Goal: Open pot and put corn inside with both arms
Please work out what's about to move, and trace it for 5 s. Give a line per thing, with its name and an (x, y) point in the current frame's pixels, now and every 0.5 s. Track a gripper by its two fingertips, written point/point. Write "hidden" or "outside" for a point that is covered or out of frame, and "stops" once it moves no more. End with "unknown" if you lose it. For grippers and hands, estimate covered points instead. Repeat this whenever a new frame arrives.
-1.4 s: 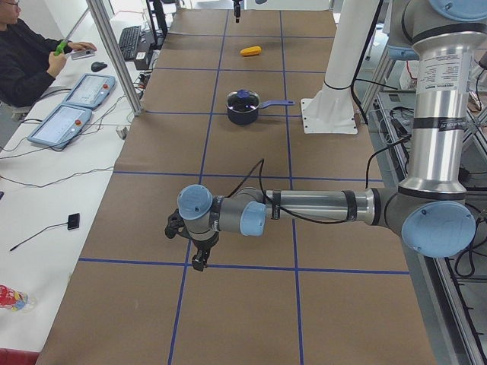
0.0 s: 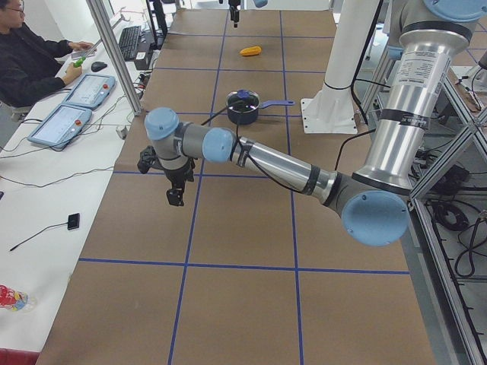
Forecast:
robot's left gripper: (181, 203)/(191, 181) (182, 149)/(189, 130) (194, 118)/(200, 101) (203, 105)/(211, 91) (212, 96)/(220, 84) (221, 93)/(227, 80) stops
robot's right gripper: (237, 28)/(234, 21) (236, 27)/(233, 19) (237, 29)/(233, 22) (240, 34)/(237, 27) (243, 36)/(241, 30) (246, 42)/(243, 35) (249, 48)/(245, 41) (253, 50)/(248, 43) (255, 52)/(250, 46) (255, 53)/(251, 48) (255, 55)/(252, 50)

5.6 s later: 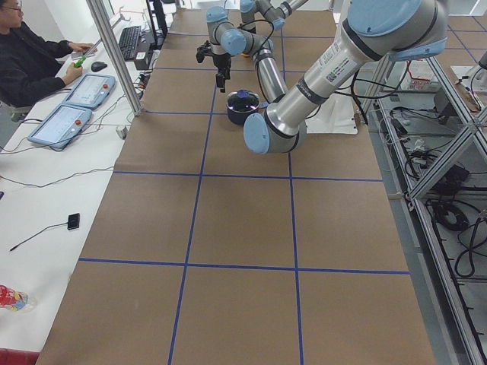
glass lid with blue knob: (243, 100) (243, 100) (243, 100) (243, 100) (243, 100) (243, 100) (242, 99) (241, 99) (240, 98) (237, 98) (228, 101)
robot's left gripper: (223, 93)/(228, 80) (223, 92)/(228, 80) (229, 92)/(234, 80) (237, 93)/(243, 82) (238, 97)/(245, 86) (238, 100)/(245, 89) (240, 101)/(245, 90) (241, 100)/(245, 93) (241, 99)/(245, 91) (235, 97)/(239, 89) (226, 99)/(230, 91)
robot's right gripper: (255, 55)/(252, 51) (253, 53)/(250, 50) (247, 52)/(244, 48) (240, 52)/(237, 48) (238, 52)/(235, 49) (238, 53)/(235, 50) (238, 53)/(235, 50) (238, 53)/(236, 50) (239, 54)/(236, 51) (239, 56)/(236, 53) (241, 62)/(238, 59)

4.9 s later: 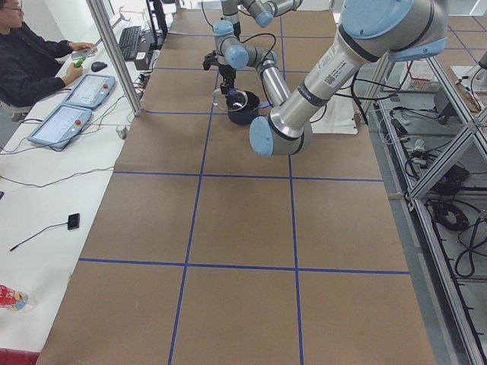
glass lid with blue knob: (230, 99) (221, 108) (214, 120) (212, 134) (210, 149) (213, 166) (221, 185) (229, 204) (230, 206) stops
robot's left gripper: (228, 98)/(232, 90) (219, 104)/(225, 96) (209, 119)/(215, 110) (206, 132)/(212, 123) (205, 146)/(213, 137) (208, 171)/(215, 160) (218, 194)/(226, 183) (225, 205)/(232, 194) stops
robot's right gripper: (241, 60)/(237, 57) (246, 70)/(243, 67) (250, 82)/(246, 79) (245, 95)/(242, 92) (245, 98)/(241, 94) (245, 95)/(238, 88) (238, 88)/(232, 81) (235, 85)/(228, 78) stops

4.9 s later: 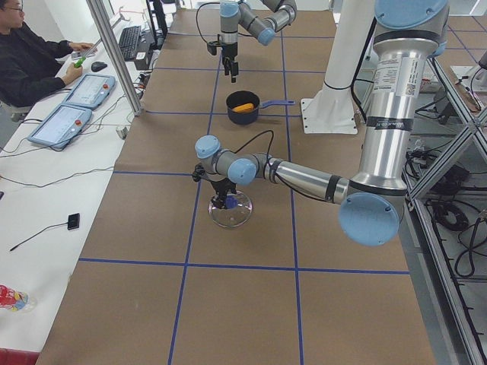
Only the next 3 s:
robot's left gripper: (226, 207)/(233, 195) (223, 207)/(234, 190) (212, 204)/(223, 186) (200, 211)/(210, 192) (194, 225)/(206, 204) (194, 233)/(205, 211) (199, 240)/(209, 217)
robot's right gripper: (234, 83)/(228, 76) (233, 81)/(226, 75) (227, 63)/(222, 58) (221, 49)/(218, 42) (220, 35)/(220, 27) (227, 19)/(227, 12) (238, 13)/(239, 7)

